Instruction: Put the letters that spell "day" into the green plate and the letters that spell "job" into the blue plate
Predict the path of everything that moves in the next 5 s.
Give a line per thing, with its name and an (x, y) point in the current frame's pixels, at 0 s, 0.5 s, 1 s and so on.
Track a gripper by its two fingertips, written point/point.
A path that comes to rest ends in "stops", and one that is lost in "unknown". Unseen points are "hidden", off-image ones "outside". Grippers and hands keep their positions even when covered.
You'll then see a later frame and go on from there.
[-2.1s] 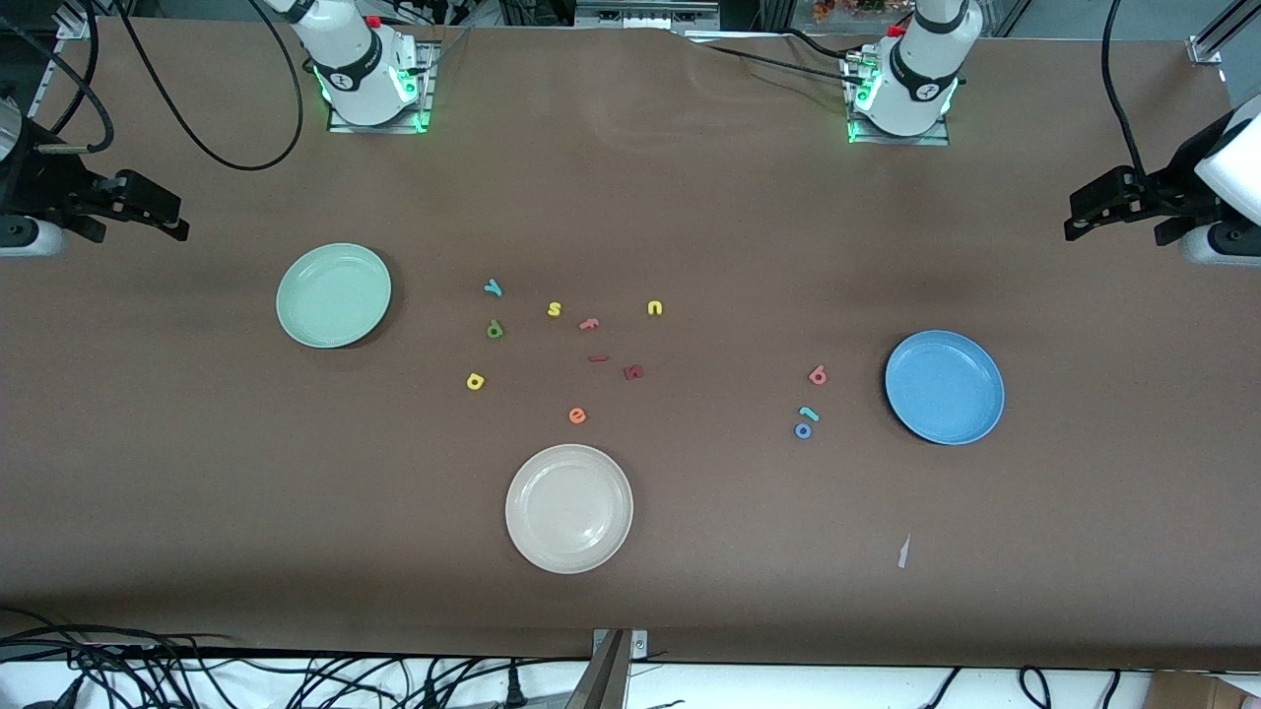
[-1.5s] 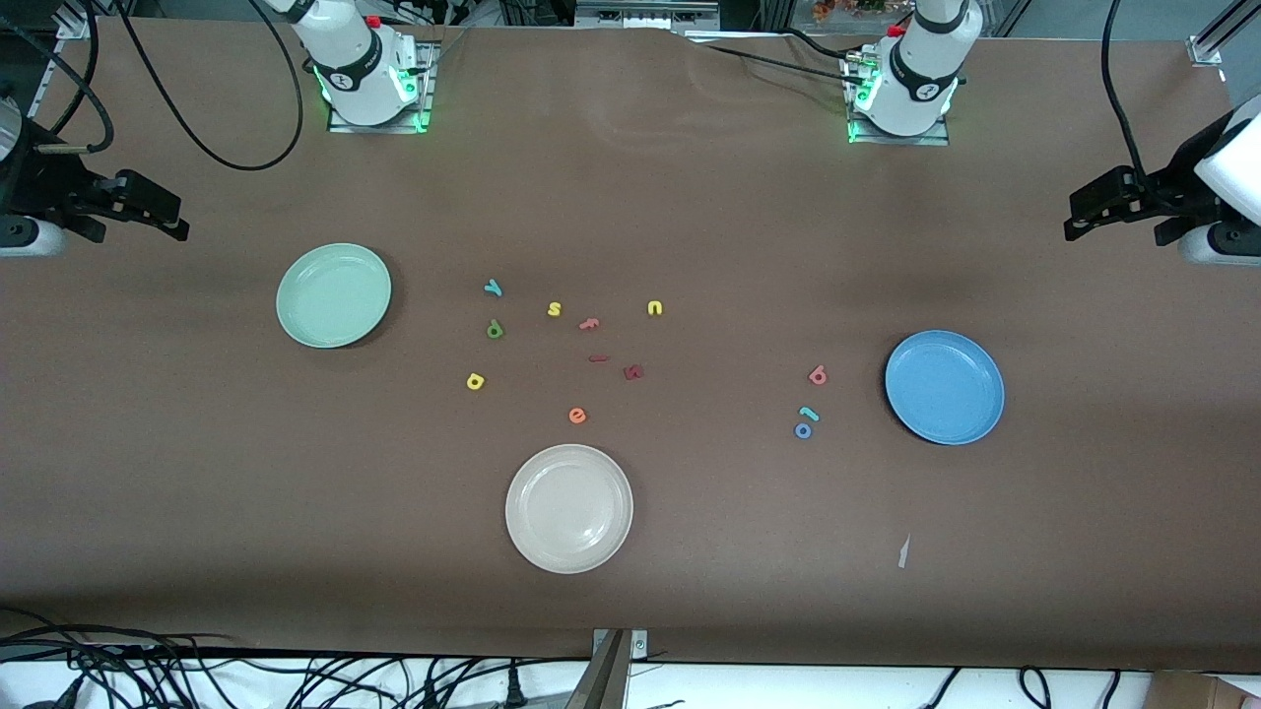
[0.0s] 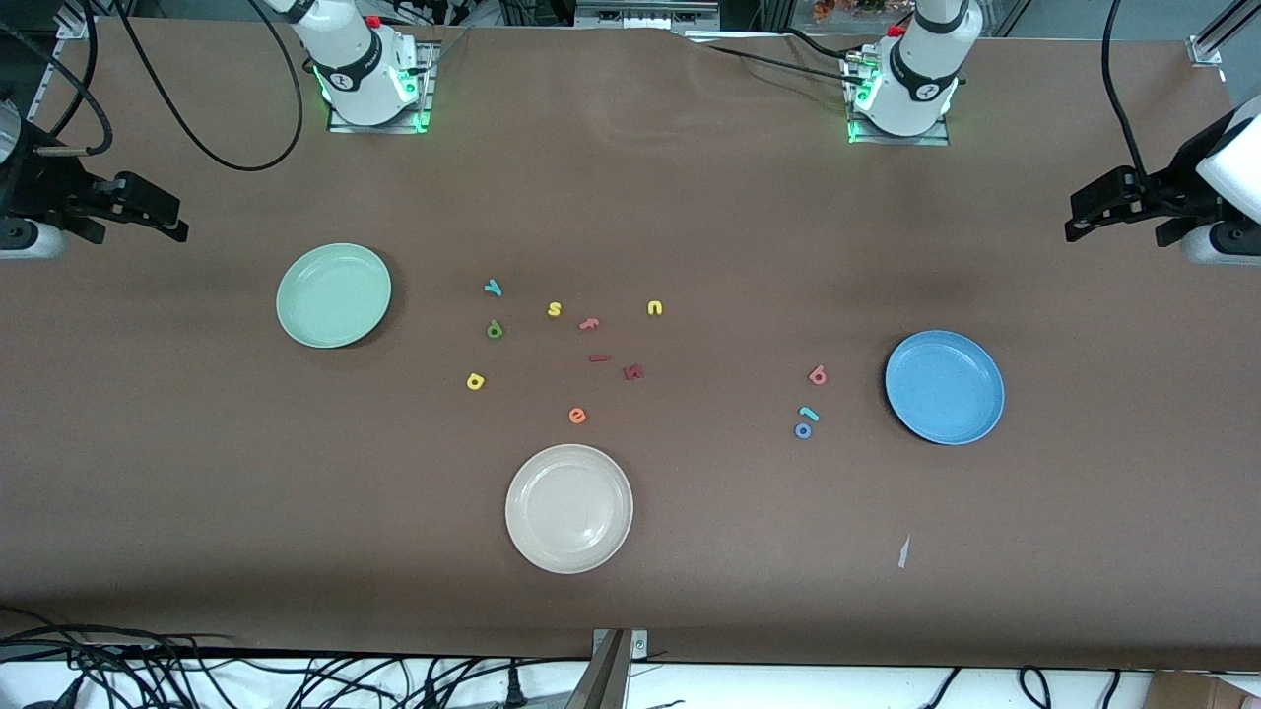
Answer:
robot's right gripper: (106, 236)/(182, 235) (106, 237)/(182, 235) (106, 237)/(182, 235) (106, 237)/(182, 235) (108, 237)/(183, 235) (110, 237)/(185, 235) (110, 237)/(185, 235) (110, 237)/(186, 235) (136, 247)/(210, 243) (321, 355)/(383, 357) (402, 378)/(452, 396)

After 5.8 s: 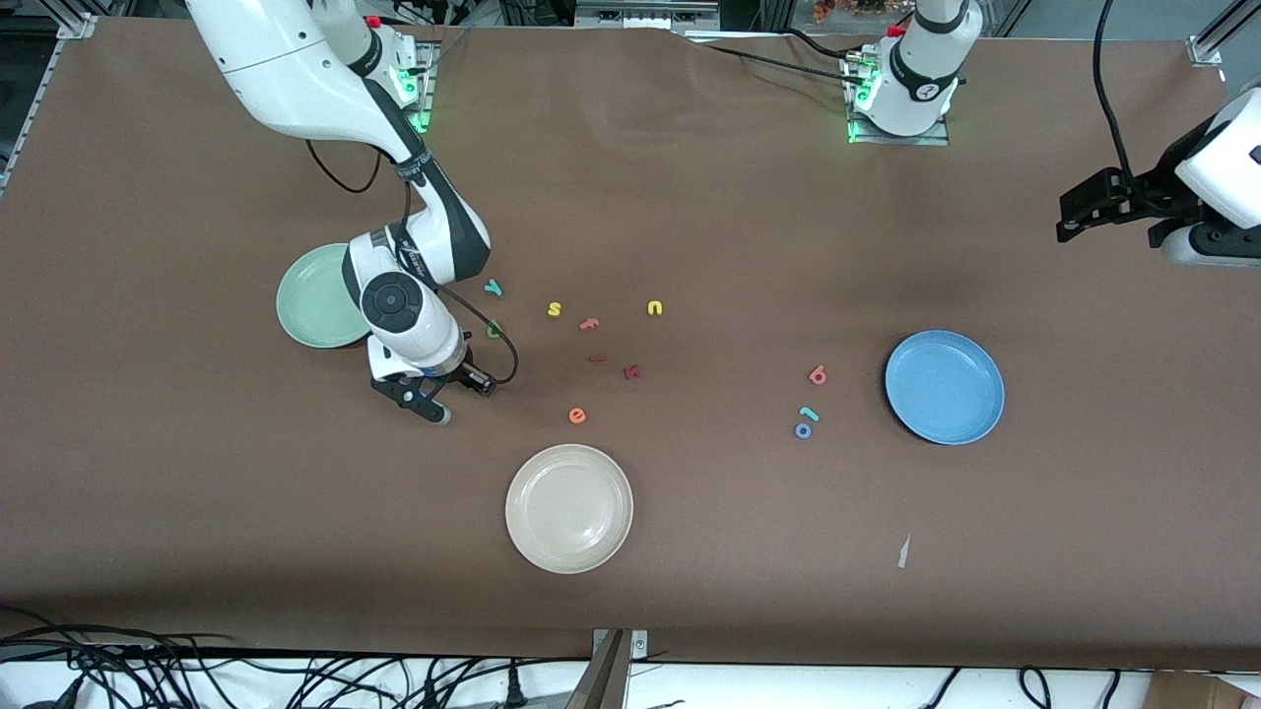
yellow letter d: hidden hidden (475, 382) hidden hidden hidden hidden hidden (337, 301) stops
robot's right gripper: (451, 374)/(480, 391) (456, 374)/(481, 389) (466, 378)/(478, 385) (428, 369)/(442, 375) (349, 313)/(364, 318) (314, 291)/(330, 295) (320, 291)/(367, 304) (414, 312)/(465, 322) (453, 327)/(501, 335) stops

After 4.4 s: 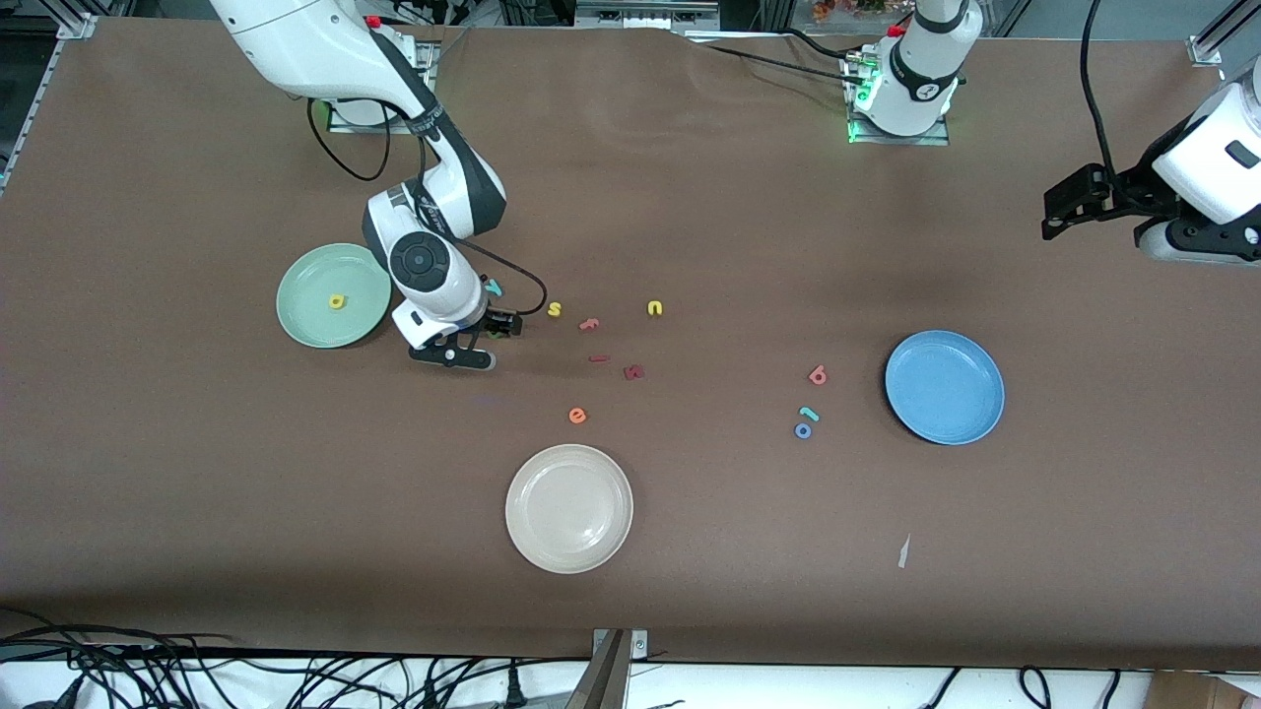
robot's left gripper: (1048, 230)/(1132, 237) (1047, 230)/(1132, 237) (1043, 230)/(1128, 236) (1042, 230)/(1126, 236) (1041, 230)/(1125, 236) (1028, 227)/(1112, 235) (1012, 226)/(1096, 237) (887, 282)/(958, 301) (839, 333)/(898, 351) (830, 365)/(886, 381) (813, 372)/(866, 388)
robot's right gripper: (460, 327)/(505, 333) (461, 326)/(503, 332) (461, 325)/(502, 331) (463, 326)/(500, 332) (467, 329)/(502, 334) (477, 334)/(505, 339) (484, 338)/(500, 340) (405, 340)/(423, 340) (348, 304)/(365, 303) (327, 293)/(367, 293) (320, 294)/(372, 294)

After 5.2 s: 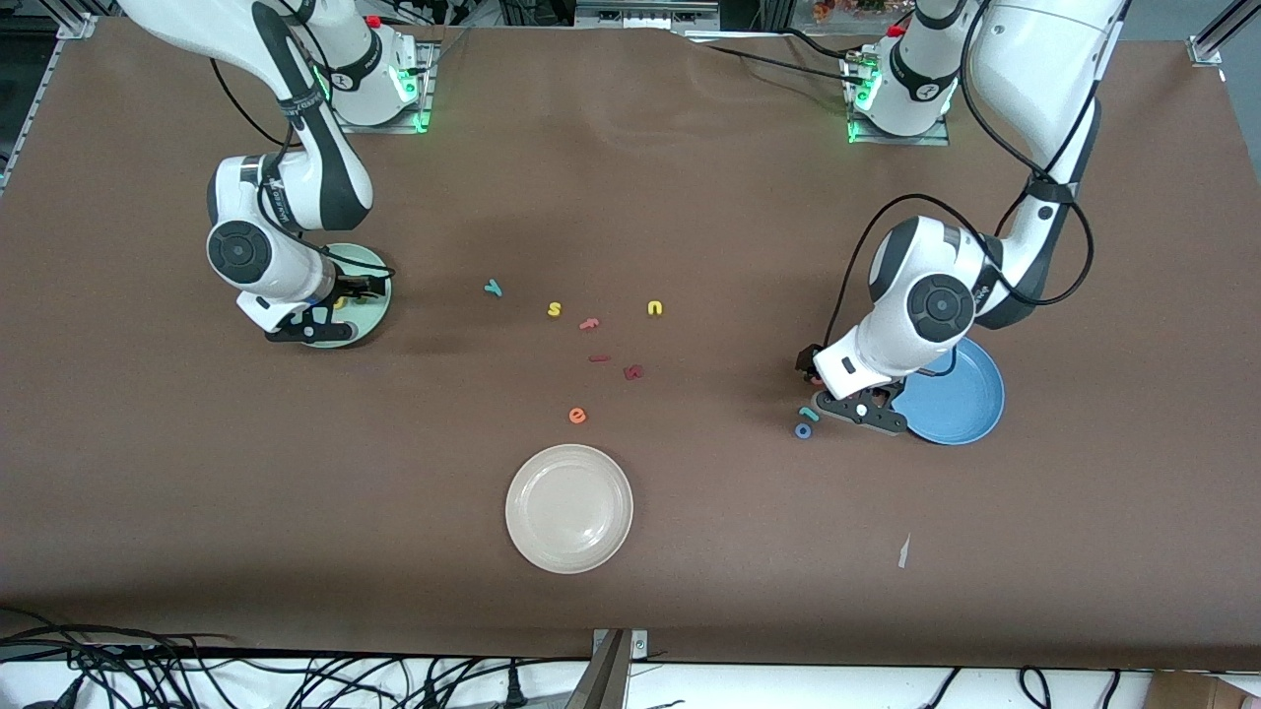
red letter b: (818, 374) hidden hidden hidden hidden hidden hidden hidden (910, 388) hidden (908, 390)
robot's left gripper: (808, 374)/(861, 391) (799, 370)/(848, 387) (790, 363)/(837, 381) (791, 364)/(834, 381) (803, 371)/(826, 381) (808, 375)/(823, 382) (879, 370)/(897, 375) (918, 363)/(935, 368) (902, 360)/(948, 373) (828, 374)/(875, 392) (799, 400)/(845, 418)
robot's right gripper: (320, 295)/(371, 294) (314, 302)/(367, 301) (306, 310)/(361, 309) (309, 310)/(364, 308) (306, 310)/(362, 308) (316, 309)/(373, 306) (319, 309)/(375, 306) (368, 301)/(422, 304) (429, 285)/(478, 297) (467, 274)/(507, 292) (471, 280)/(505, 297)

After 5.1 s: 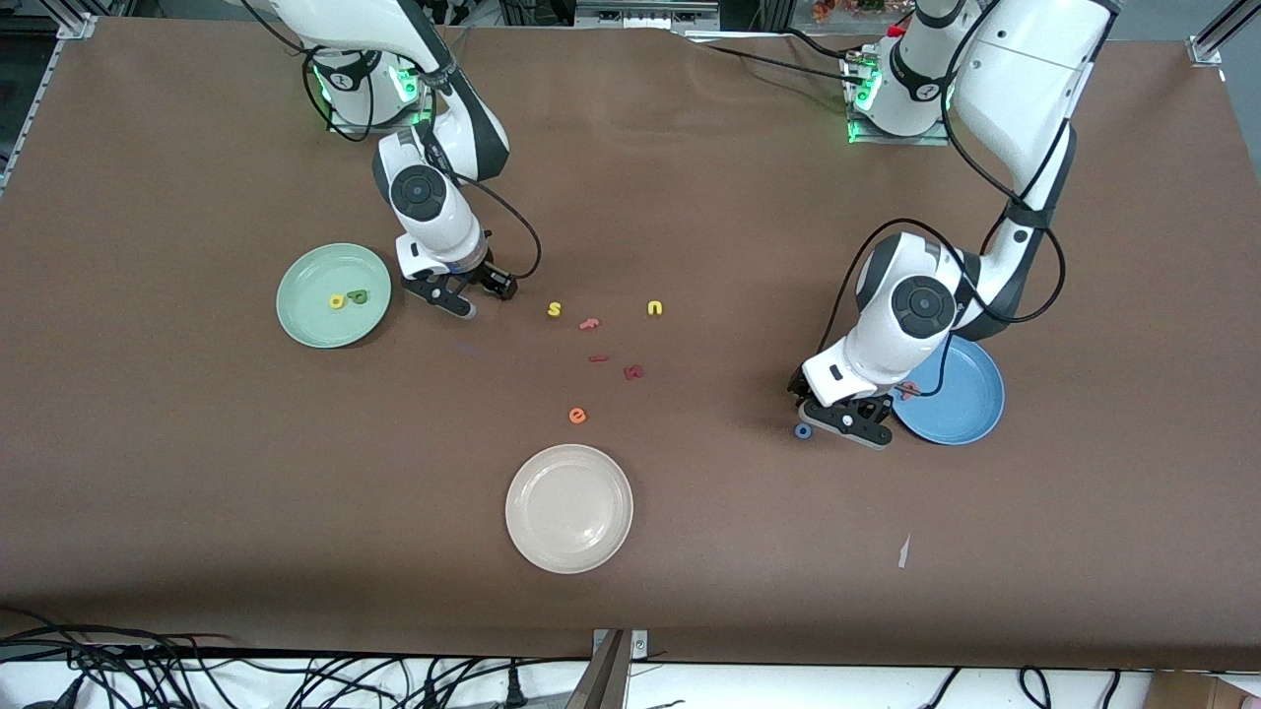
robot's left gripper: (799, 400)/(846, 418) (788, 401)/(834, 419) (784, 403)/(829, 420) (791, 407)/(827, 420) (799, 412)/(818, 419) (839, 404)/(859, 412) (946, 367)/(967, 375) (930, 360)/(970, 376) (835, 383)/(876, 405) (791, 413)/(831, 433) (775, 417)/(815, 436)
robot's right gripper: (473, 282)/(503, 297) (485, 287)/(501, 294) (481, 284)/(498, 292) (387, 299)/(408, 304) (324, 300)/(345, 301) (311, 298)/(332, 298) (316, 289)/(337, 290) (295, 290)/(347, 293) (268, 328)/(329, 327) (205, 301)/(276, 297) (115, 254)/(191, 251)

